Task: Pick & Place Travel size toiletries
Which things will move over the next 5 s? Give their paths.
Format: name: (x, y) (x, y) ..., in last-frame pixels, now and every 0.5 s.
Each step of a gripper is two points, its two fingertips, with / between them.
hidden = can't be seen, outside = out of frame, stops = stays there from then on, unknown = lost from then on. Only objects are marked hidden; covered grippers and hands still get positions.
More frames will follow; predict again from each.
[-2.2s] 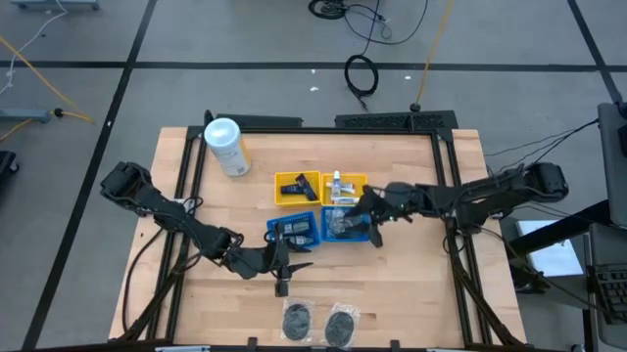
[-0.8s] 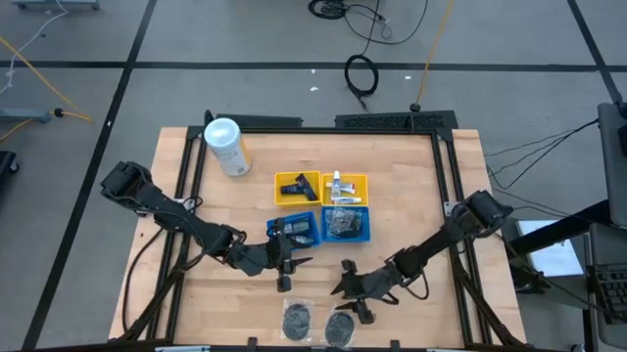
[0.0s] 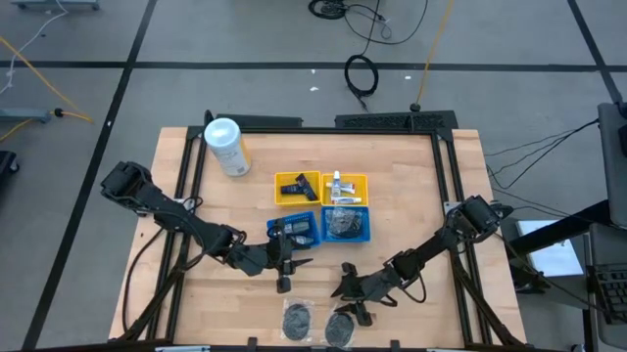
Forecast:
dark oval pad in clear wrapper: (340, 328) (340, 328) (339, 328) (338, 330) (335, 319) (334, 286) (333, 256) (337, 244) (340, 233) (342, 226) (342, 225)
robot's right gripper: (334, 311)/(331, 298) (333, 312)/(330, 299) (330, 314)/(327, 301) (330, 309)/(329, 308) (331, 307)/(331, 307) (333, 279)/(333, 279) (334, 244)/(334, 244) (332, 221)/(332, 221) (343, 213)/(343, 213) (343, 216)/(343, 216) (344, 221)/(344, 221)

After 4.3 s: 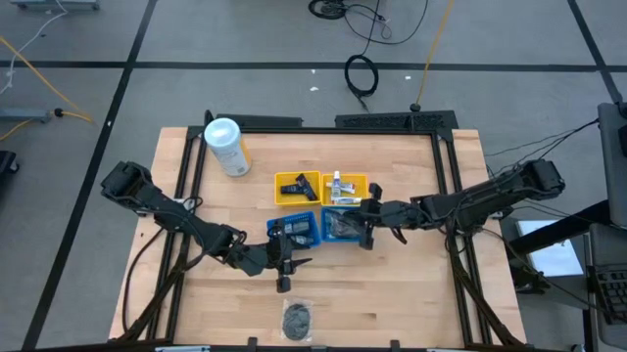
dark oval pad in clear wrapper: (297, 321) (297, 321) (297, 321) (297, 321) (297, 321) (299, 320) (307, 319) (309, 319) (305, 314) (309, 310) (309, 310)
robot's left gripper: (312, 248)/(313, 258) (312, 248)/(313, 258) (311, 248)/(313, 258) (311, 250)/(312, 260) (293, 287)/(292, 297) (290, 297)/(289, 306) (290, 296)/(289, 305) (289, 299)/(289, 299) (295, 297)/(295, 297) (297, 295)/(297, 295) (295, 291)/(292, 305)
robot's right gripper: (343, 214)/(343, 214) (342, 218)/(342, 218) (348, 223)/(348, 222) (345, 227)/(346, 216) (346, 244)/(345, 230) (347, 251)/(346, 236) stops

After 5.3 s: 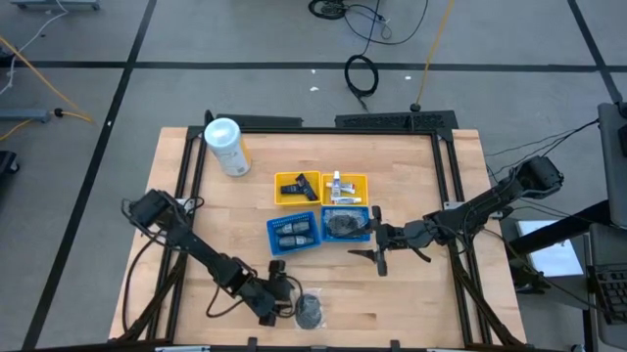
dark oval pad in clear wrapper: (309, 310) (313, 314) (316, 317) (316, 317) (316, 317) (316, 317) (316, 317) (313, 318) stops
robot's left gripper: (294, 288)/(291, 305) (295, 290)/(293, 303) (298, 296)/(298, 296) (298, 301)/(298, 301) (301, 300)/(301, 301) (300, 303)/(300, 304) (301, 306)/(301, 307) (301, 305)/(301, 307) (302, 309)/(302, 311) stops
robot's right gripper: (347, 251)/(347, 236) (347, 251)/(347, 236) (347, 251)/(347, 236) (352, 279)/(348, 264) (343, 308)/(339, 293) (339, 309)/(336, 294) (338, 309)/(336, 295) (334, 312)/(331, 298) (325, 313)/(323, 298) (322, 307)/(320, 292) (324, 312)/(321, 297)

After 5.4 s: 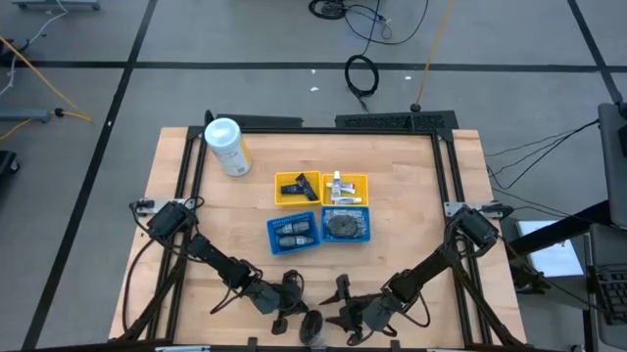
dark oval pad in clear wrapper: (312, 328) (309, 323) (315, 311) (324, 297) (332, 284) (338, 242) (342, 228) stops
robot's left gripper: (304, 310)/(304, 311) (307, 309)/(307, 310) (309, 306)/(308, 308) (314, 299)/(313, 302) (314, 296)/(313, 304) (314, 296)/(313, 304) (314, 295)/(313, 304) (313, 295)/(312, 304) (314, 295)/(313, 304) (316, 292)/(315, 301) (290, 237)/(291, 246)
robot's right gripper: (323, 318)/(320, 304) (323, 317)/(322, 312) (322, 315)/(322, 315) (329, 312)/(329, 312) (344, 277)/(344, 277) (353, 233)/(353, 233) (354, 226)/(354, 226) (358, 224)/(358, 224) (356, 219)/(357, 219) (349, 222)/(351, 214) (362, 214)/(363, 207)

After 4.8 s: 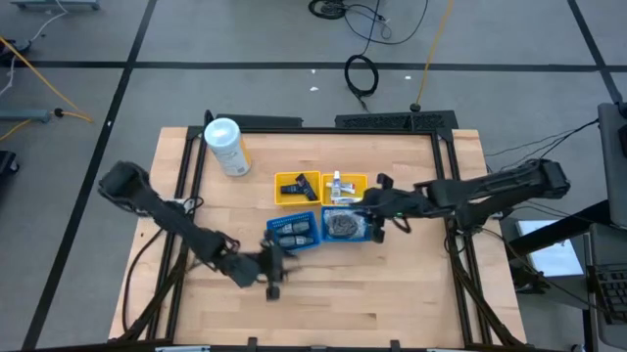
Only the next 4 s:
robot's left gripper: (304, 263)/(305, 272) (271, 209)/(273, 216) (259, 200)/(261, 207) (254, 204)/(256, 210) stops
robot's right gripper: (353, 212)/(355, 205) (373, 214)/(374, 208) (386, 215)/(386, 209) (392, 219)/(392, 212) (390, 223)/(390, 217) (392, 219)/(392, 212) (395, 201)/(395, 195) stops

